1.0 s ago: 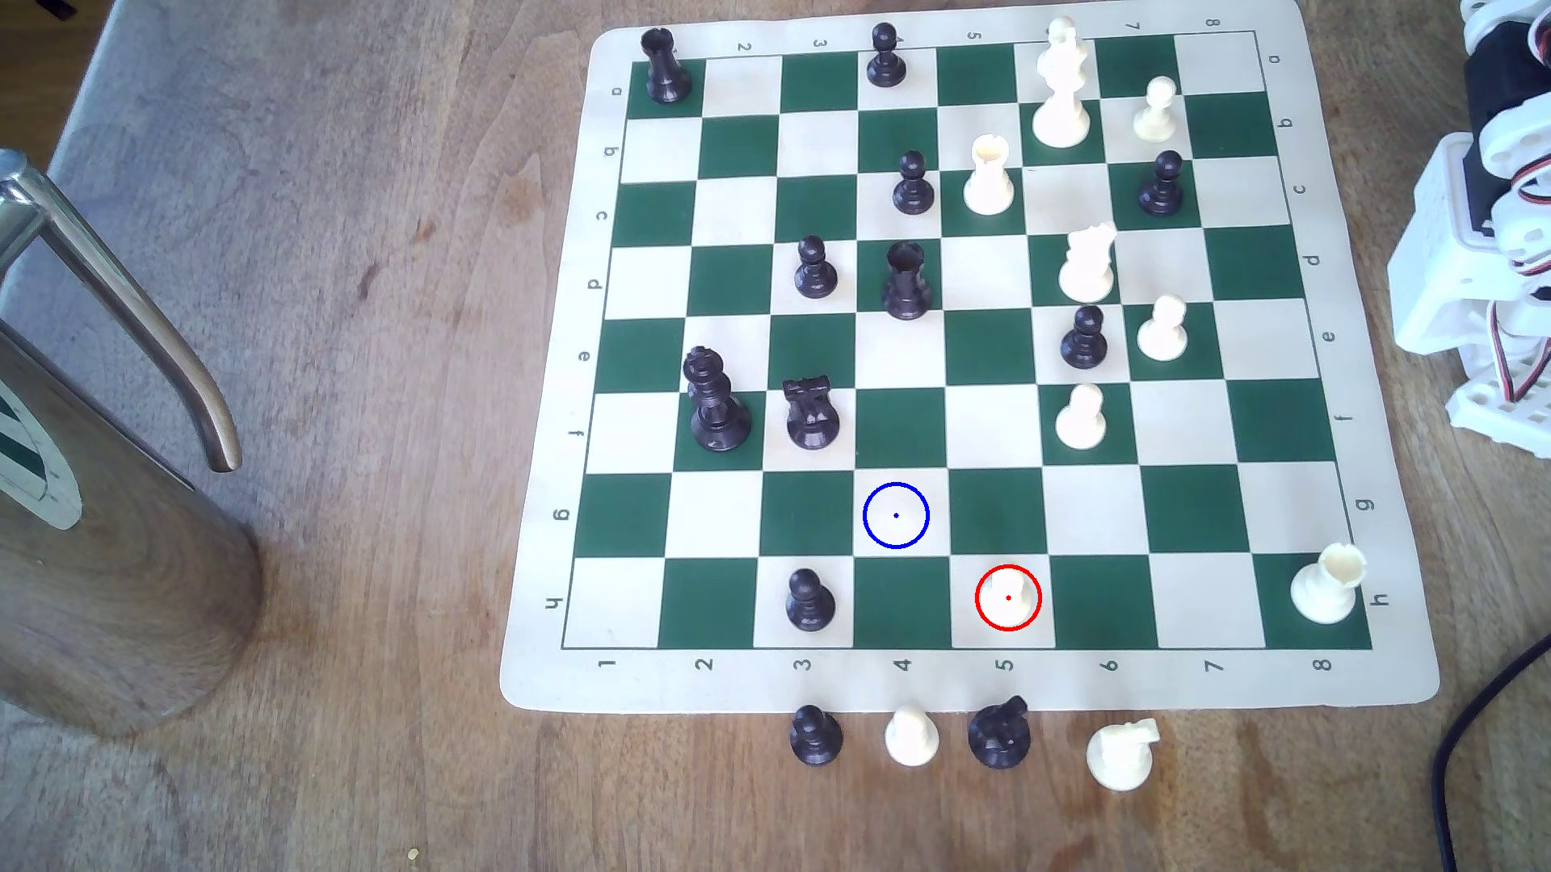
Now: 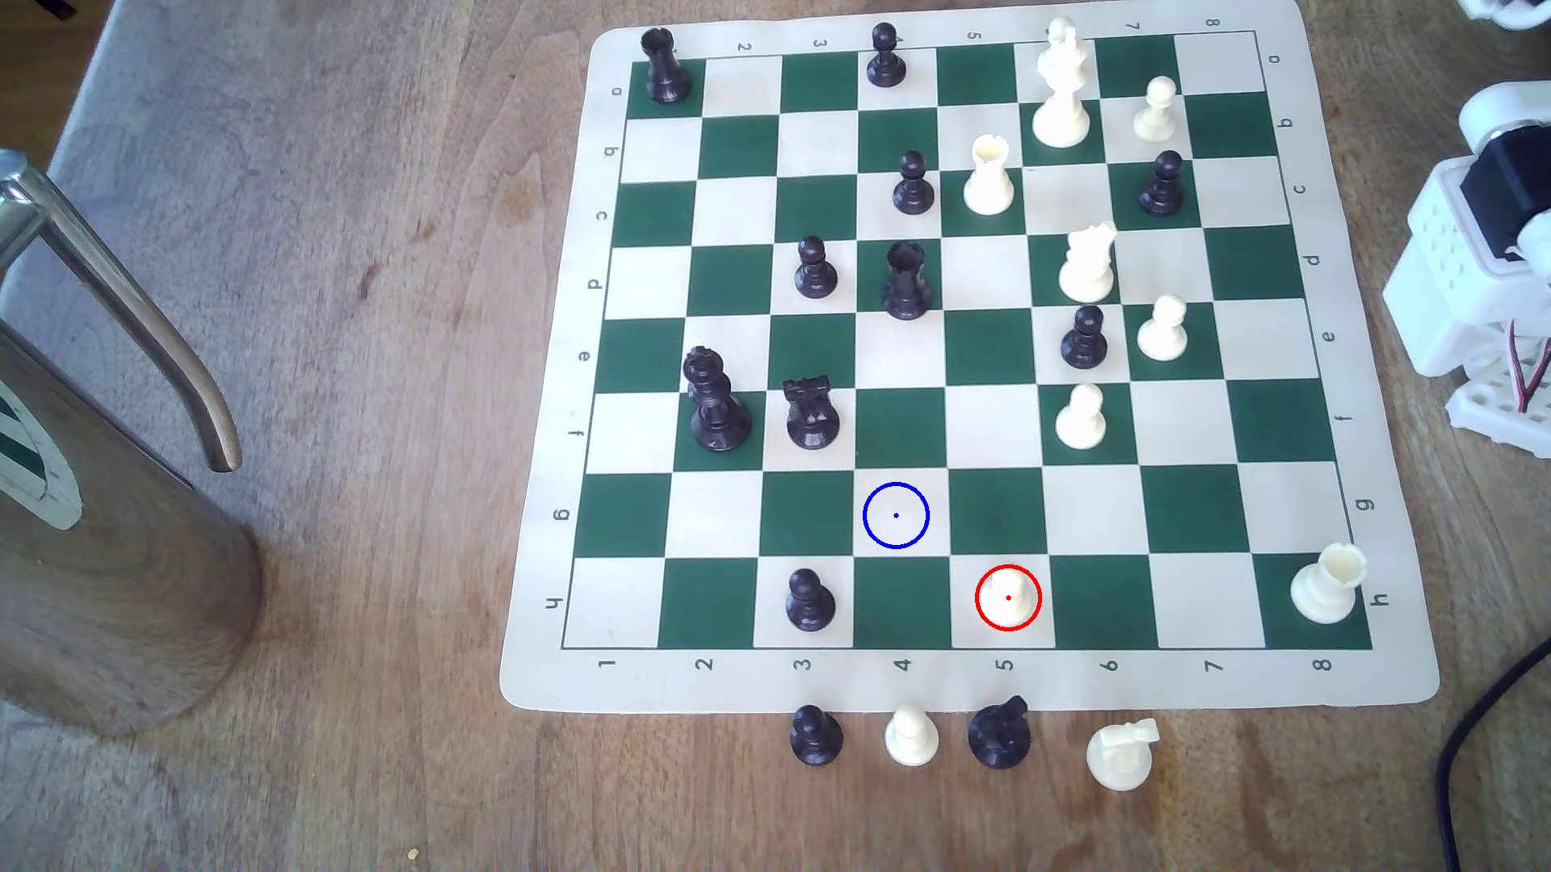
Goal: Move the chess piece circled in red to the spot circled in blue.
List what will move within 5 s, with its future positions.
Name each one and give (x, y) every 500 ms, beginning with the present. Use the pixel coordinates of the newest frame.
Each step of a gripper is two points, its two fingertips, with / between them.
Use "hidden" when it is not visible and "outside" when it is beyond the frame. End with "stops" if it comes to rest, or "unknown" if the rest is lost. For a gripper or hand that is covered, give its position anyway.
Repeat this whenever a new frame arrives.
white pawn: (1011, 596) (1011, 596) (1011, 596) (1011, 596) (1011, 596) (1011, 596) (1011, 596) (1011, 596) (1007, 580) (1004, 564) (1001, 547)
gripper: outside (1105, 186)/(1106, 186) (1177, 359)/(1177, 361) (1247, 469)/(1247, 471) (1126, 589)/(1131, 623) (1057, 573)/(1060, 628) (1014, 558)/(1013, 609) (999, 558)/(997, 605) (1000, 570)/(998, 613) (998, 571)/(997, 586) (1002, 529)/(1001, 544)

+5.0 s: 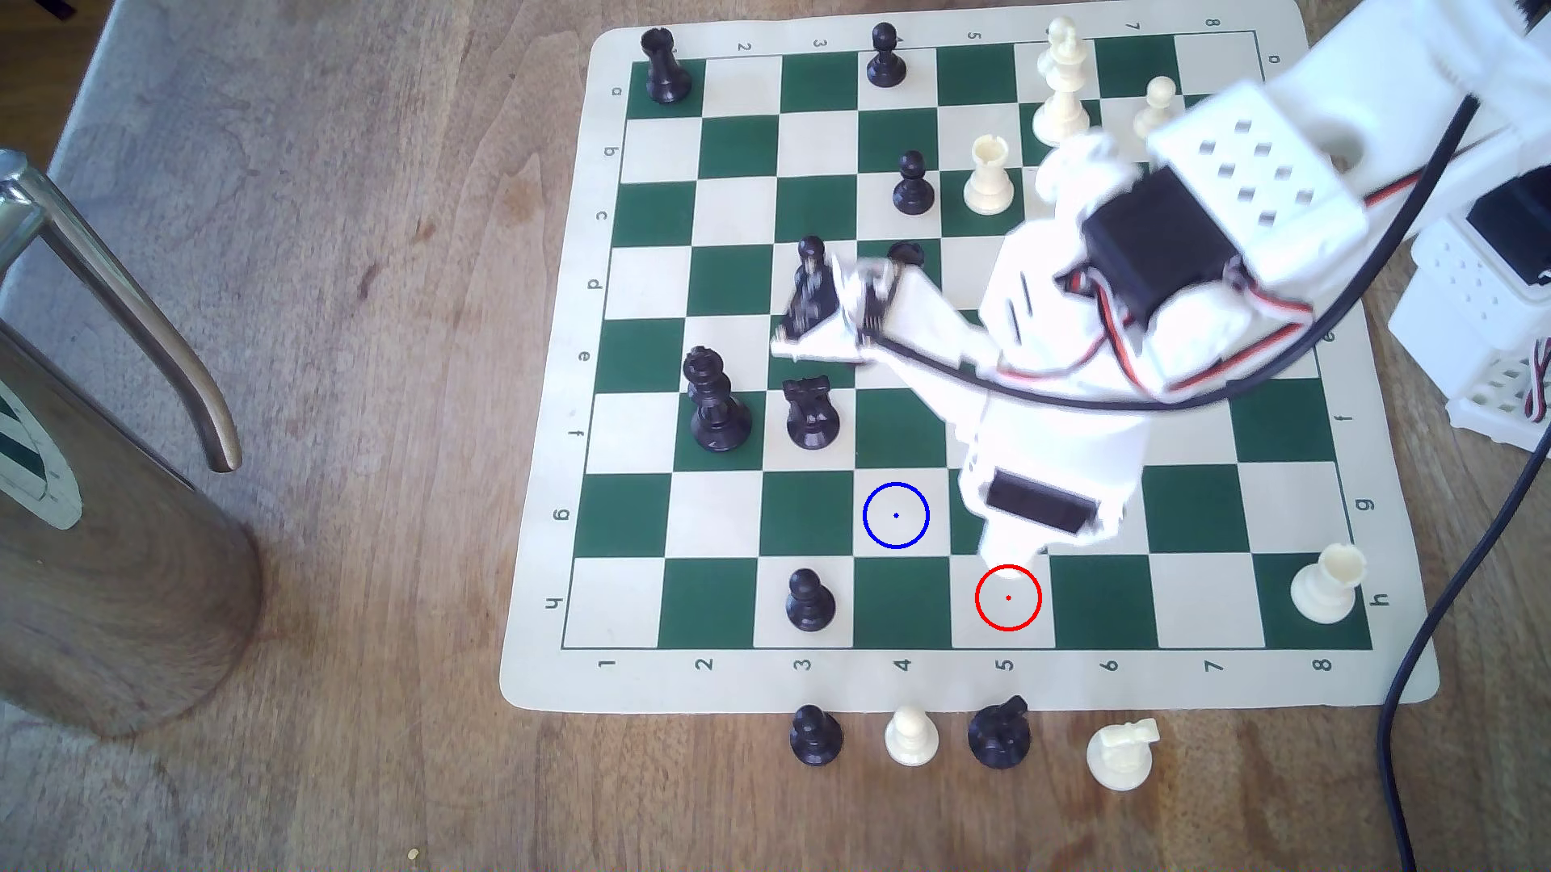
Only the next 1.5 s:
white pawn: (1001, 547) (909, 512) (894, 515) (894, 518)
gripper: (1002, 529)/(1001, 544) (906, 475)/(903, 490) (896, 481)/(893, 495) (897, 494)/(893, 515)

